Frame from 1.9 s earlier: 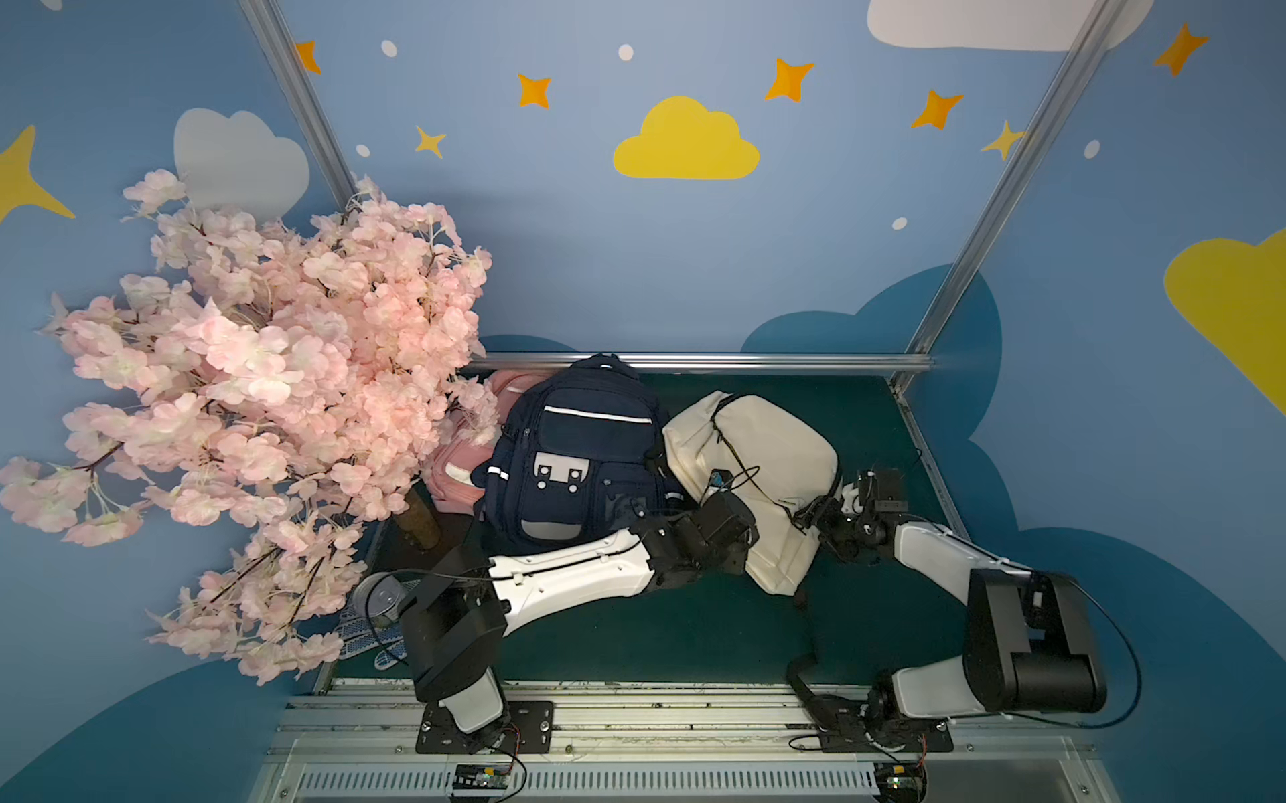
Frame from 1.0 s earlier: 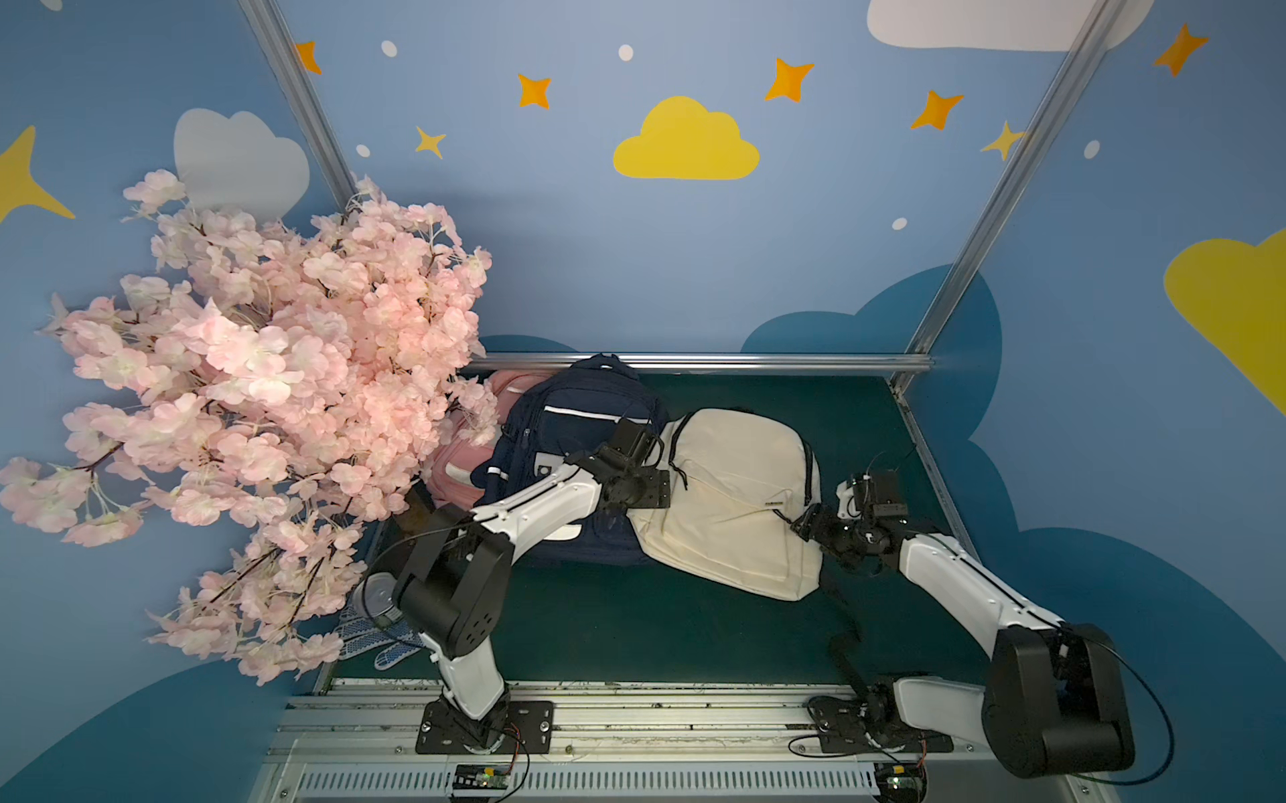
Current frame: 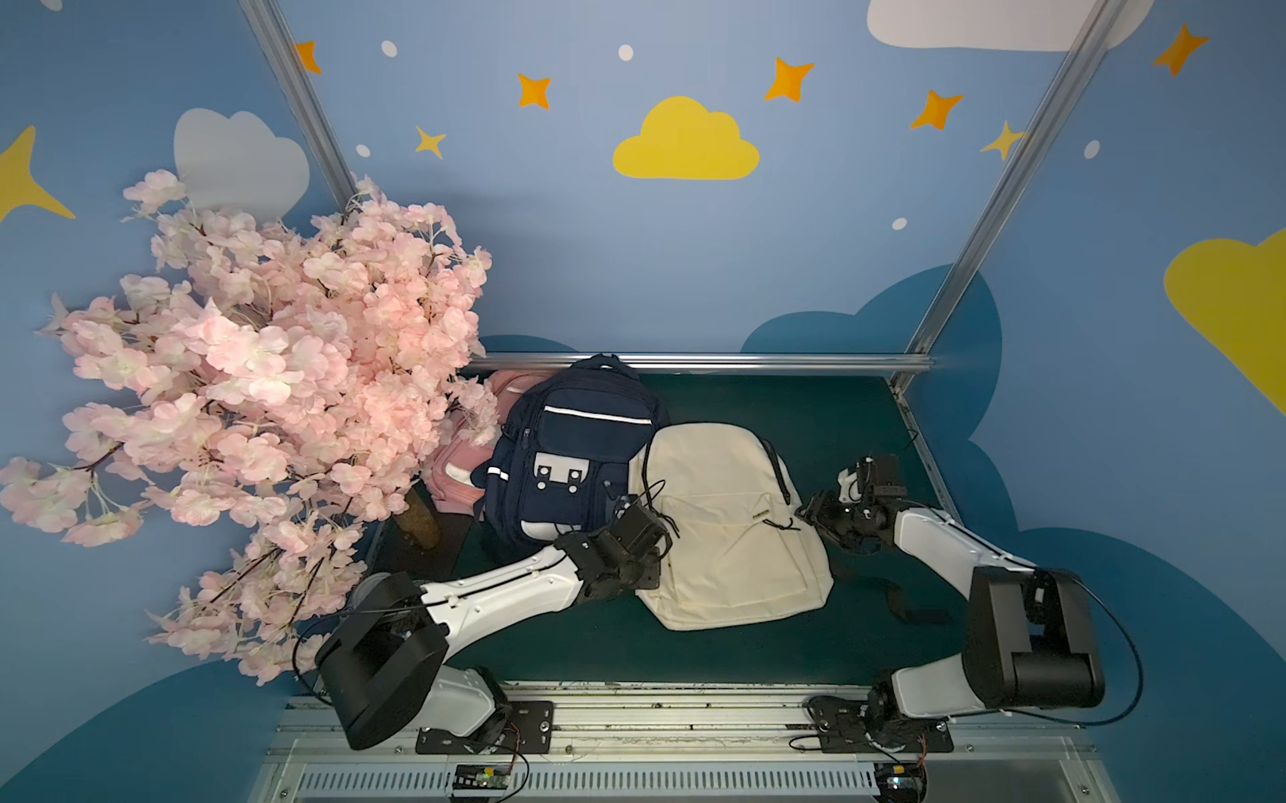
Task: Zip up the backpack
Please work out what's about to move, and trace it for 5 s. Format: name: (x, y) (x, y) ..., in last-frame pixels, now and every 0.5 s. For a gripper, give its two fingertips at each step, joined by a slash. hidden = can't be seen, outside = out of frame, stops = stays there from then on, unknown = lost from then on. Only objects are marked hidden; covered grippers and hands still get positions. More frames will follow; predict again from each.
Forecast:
cream backpack: (727, 528) (729, 530) (719, 526) (709, 524) (699, 524) (689, 528) (687, 534) (687, 534) (696, 534) stops
robot's left gripper: (636, 563)/(653, 563) (637, 533)/(669, 534) (652, 554)/(674, 554) (654, 527)/(692, 528) (708, 522)/(742, 520) (725, 531)/(750, 528) (726, 530)/(743, 526) (731, 528)/(737, 526) (723, 539)/(723, 539) (711, 540)/(712, 540) (687, 542)/(688, 542)
robot's right gripper: (798, 512)/(819, 528) (795, 509)/(815, 527) (782, 509)/(782, 510) (766, 486)/(767, 487) (755, 497)/(756, 497) (748, 503)/(749, 502) (748, 511)/(749, 510) (749, 510)/(750, 510) (764, 508)/(765, 508) stops

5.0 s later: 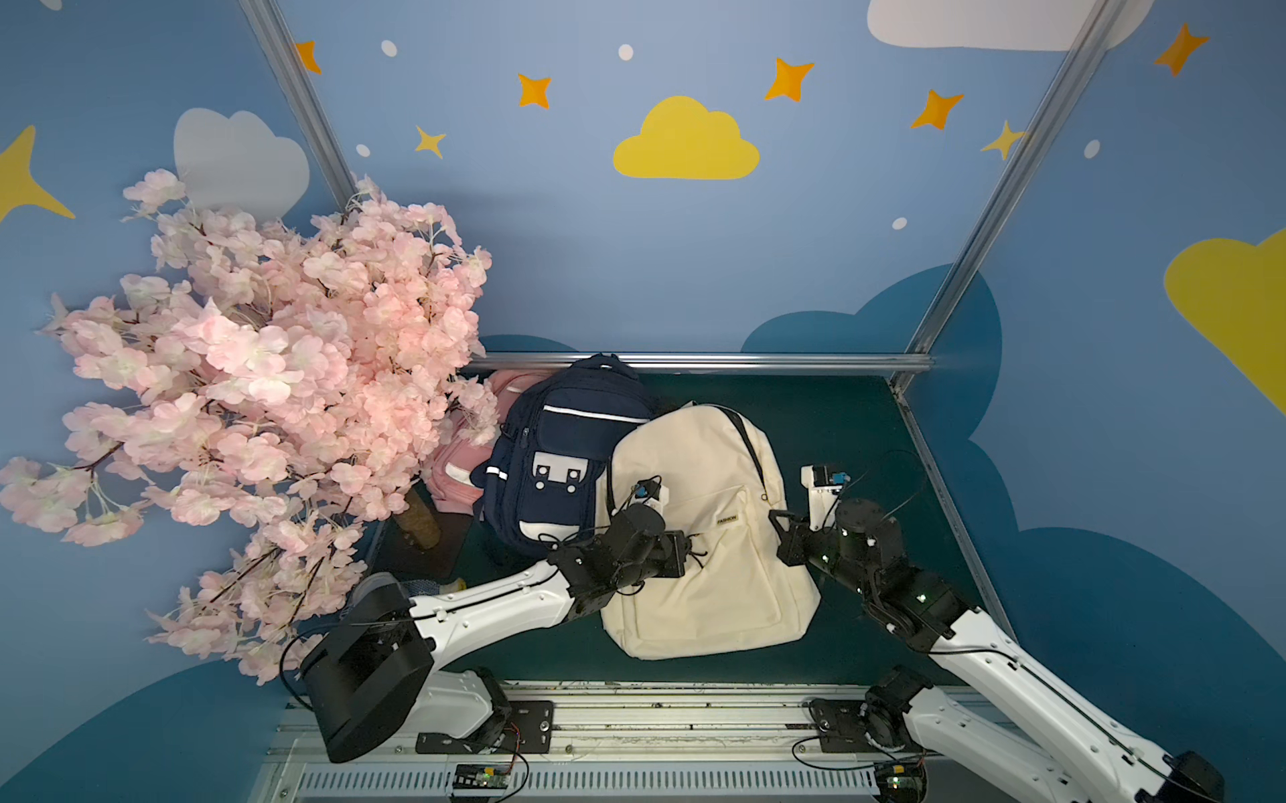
cream backpack: (703, 536) (712, 532) (719, 533) (724, 537) (723, 553) (723, 558) (733, 518) (679, 522) (705, 529) (720, 537) (722, 541)
robot's left gripper: (687, 542)/(688, 542) (638, 549)/(638, 549) (624, 543)/(625, 543) (625, 552)/(638, 552) (602, 569)/(626, 565) (639, 561)/(644, 560) (646, 531)/(647, 531) (617, 527)/(618, 527) (654, 538)/(655, 539) (677, 547)/(677, 548) (684, 552)/(684, 553)
robot's right gripper: (773, 512)/(774, 512) (788, 507)/(790, 507) (794, 508)/(795, 508) (800, 510)/(801, 511) (799, 547)/(799, 547) (793, 554)/(799, 557) (785, 507)/(817, 508) (802, 506)/(842, 513) (724, 515)/(747, 496) (693, 540)/(707, 521) (690, 535)/(698, 522)

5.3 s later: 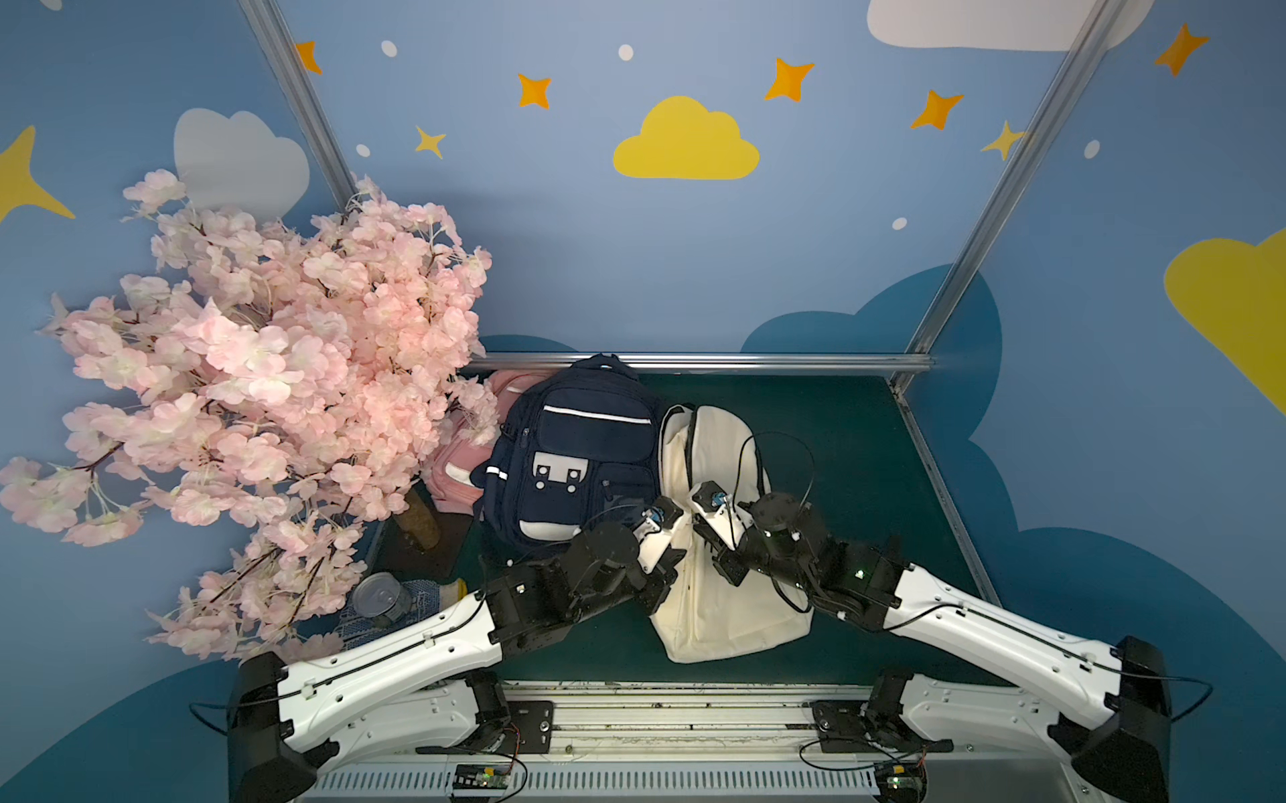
robot's left gripper: (683, 550)/(684, 551) (685, 552)/(686, 553) (685, 552)/(686, 553) (685, 556)/(685, 557) (686, 557)/(687, 558) (683, 555)/(685, 558) (642, 492)/(676, 513) (669, 504)/(674, 507) (667, 506)/(670, 508) (688, 521)/(689, 521) (651, 525)/(680, 548)
robot's right gripper: (697, 525)/(699, 522) (700, 526)/(704, 521) (700, 523)/(704, 517) (704, 513)/(706, 511) (707, 504)/(707, 504) (730, 439)/(730, 439) (689, 456)/(690, 456) (700, 448)/(701, 447) (711, 440)/(711, 440) (746, 417)/(746, 417) (722, 407)/(723, 406)

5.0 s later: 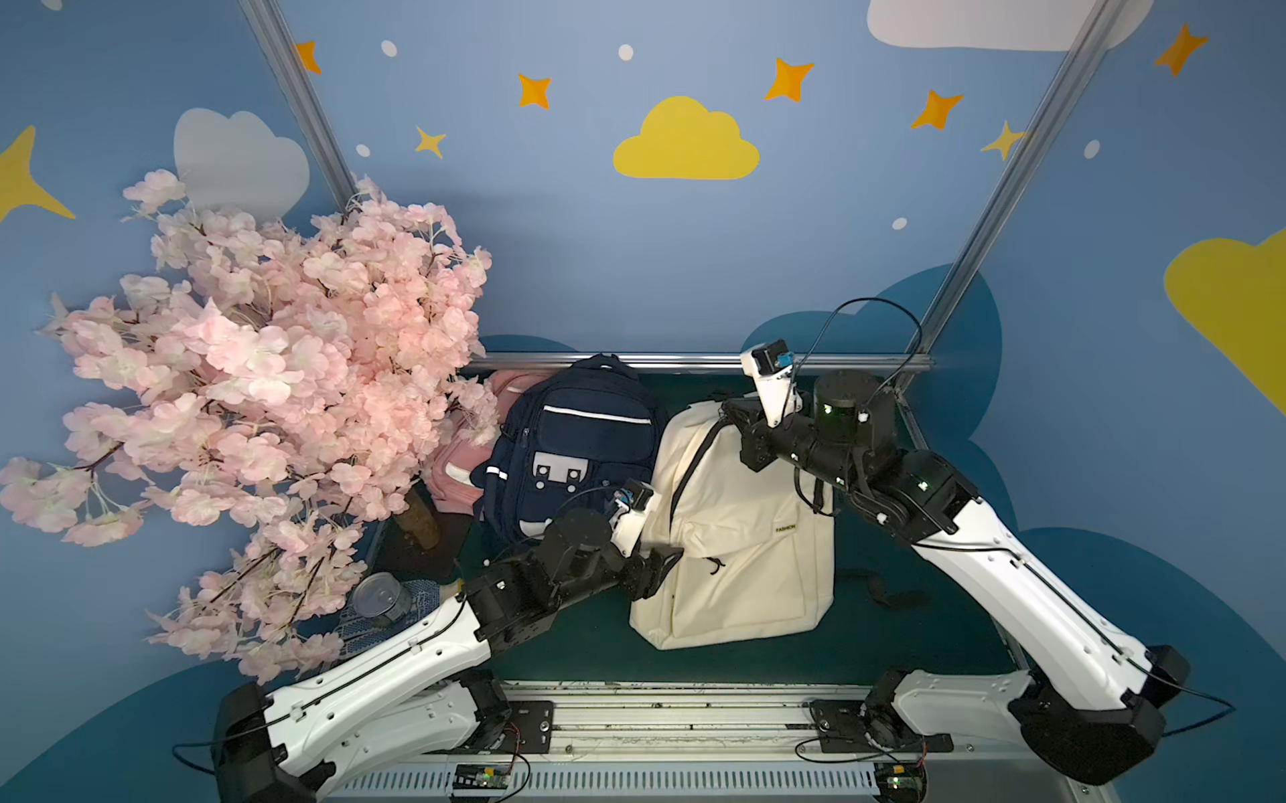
cream backpack: (733, 528) (711, 515) (707, 534) (706, 544) (697, 546) (687, 547) (691, 544) (681, 548) (683, 546) (697, 554) (711, 562)
robot's left gripper: (651, 525)/(680, 548) (641, 459)/(684, 490) (663, 461)/(674, 470) (652, 473)/(655, 475) (654, 443)/(689, 470) (679, 438)/(687, 445) (673, 439)/(674, 440) (666, 435)/(667, 436) (679, 425)/(680, 426) (692, 394)/(719, 406) (595, 505)/(642, 513)
robot's right gripper: (723, 407)/(723, 406) (689, 426)/(689, 426) (676, 440)/(676, 439) (747, 419)/(747, 419) (707, 421)/(707, 420) (707, 421)/(708, 421) (765, 427)/(765, 427) (772, 489)/(772, 489) (775, 544)/(776, 544) (792, 531)/(793, 531) (786, 538)/(804, 544)

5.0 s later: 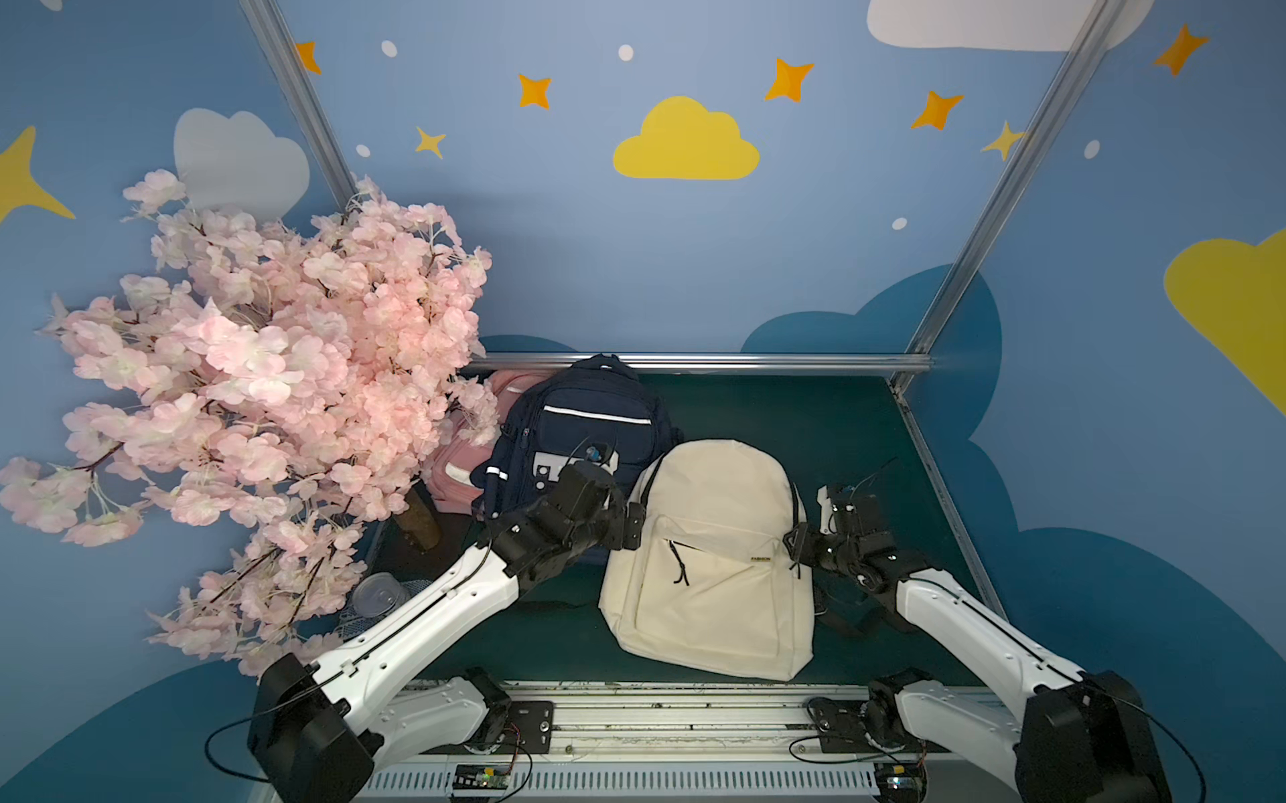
cream backpack: (711, 562) (711, 562) (753, 534) (785, 512) (817, 490) (819, 461) (833, 449) (849, 450) stops
robot's left gripper: (595, 505)/(642, 513) (612, 562)/(647, 565) (685, 543)/(688, 544) (751, 484)/(753, 484) (759, 475)/(760, 475) (740, 474)/(741, 474) (785, 462)/(789, 462) (720, 439)/(762, 445) (522, 463)/(571, 461) (471, 485)/(515, 476) (513, 480)/(514, 480)
robot's right gripper: (786, 538)/(804, 544) (782, 568)/(812, 581) (820, 538)/(823, 540) (872, 454)/(884, 469) (861, 463)/(888, 485) (869, 467)/(897, 495) (823, 493)/(842, 518) (826, 475)/(848, 497) (717, 472)/(739, 481) (649, 496)/(669, 500) (652, 501)/(653, 501)

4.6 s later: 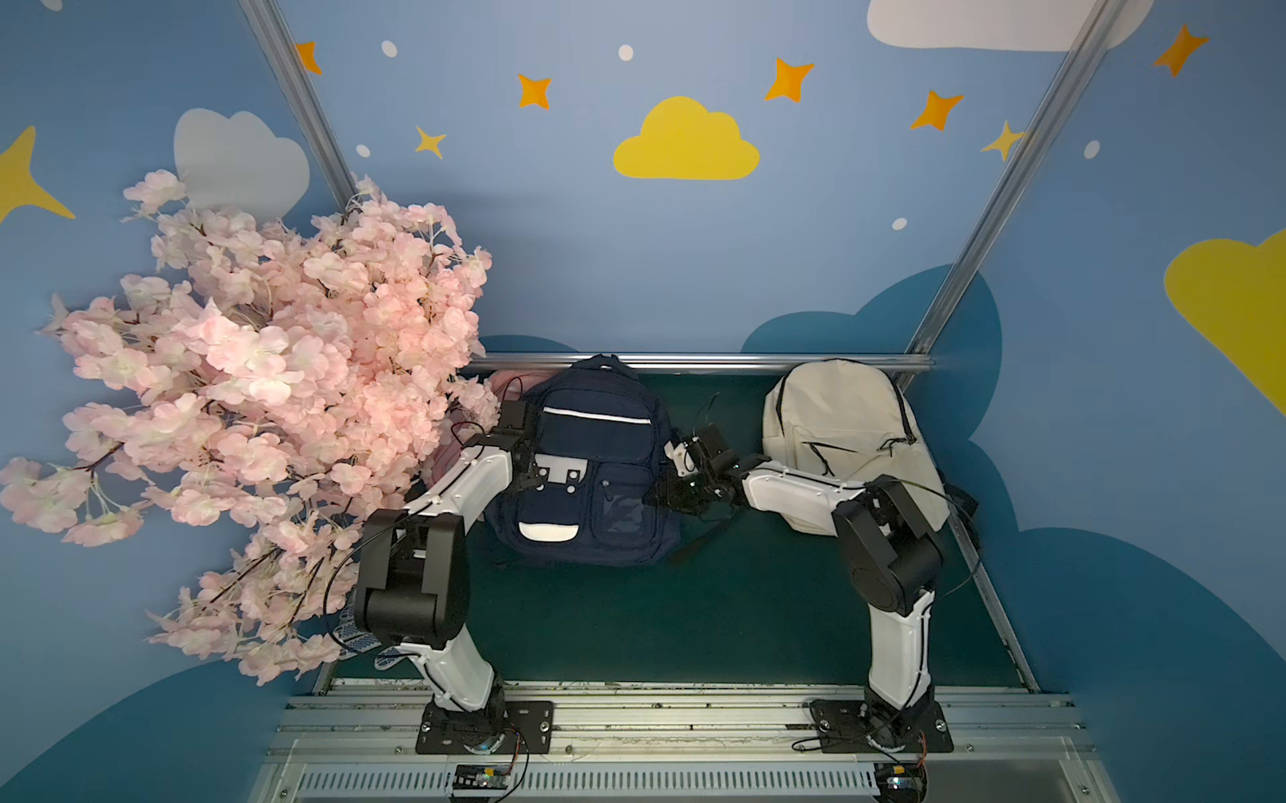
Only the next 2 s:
navy backpack: (583, 466) (601, 466) (683, 458) stops
robot's left gripper: (476, 485)/(516, 477) (524, 477)/(525, 477) (608, 469)/(610, 469) (548, 465)/(597, 455) (477, 512)/(529, 506)
robot's right gripper: (644, 500)/(664, 504) (663, 497)/(663, 498) (744, 489)/(745, 489) (770, 444)/(805, 456) (826, 488)/(874, 493)

